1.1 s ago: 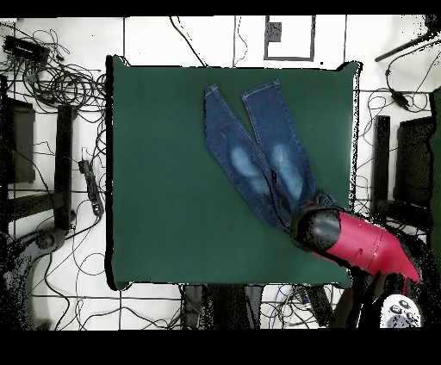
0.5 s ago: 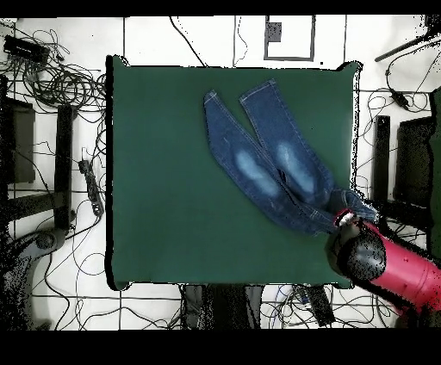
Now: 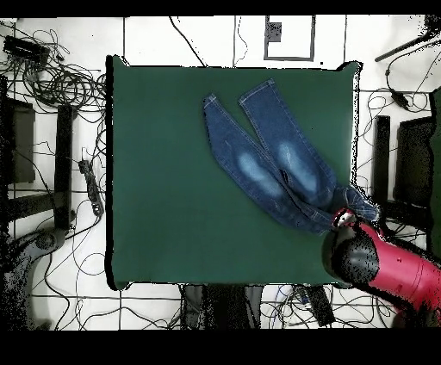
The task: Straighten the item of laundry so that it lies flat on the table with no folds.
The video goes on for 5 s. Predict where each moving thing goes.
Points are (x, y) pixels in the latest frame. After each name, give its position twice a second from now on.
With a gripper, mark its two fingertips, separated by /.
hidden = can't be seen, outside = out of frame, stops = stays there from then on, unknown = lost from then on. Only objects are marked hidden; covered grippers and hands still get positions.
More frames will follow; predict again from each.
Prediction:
gripper: (359, 217)/(360, 218) (353, 210)/(367, 219) (355, 207)/(370, 216) (363, 203)/(377, 213) (357, 199)/(370, 209) (347, 197)/(359, 207) (330, 200)/(341, 211) (313, 208)/(322, 220) (301, 208)/(309, 218) (290, 218)/(300, 227) (293, 225)/(303, 233)

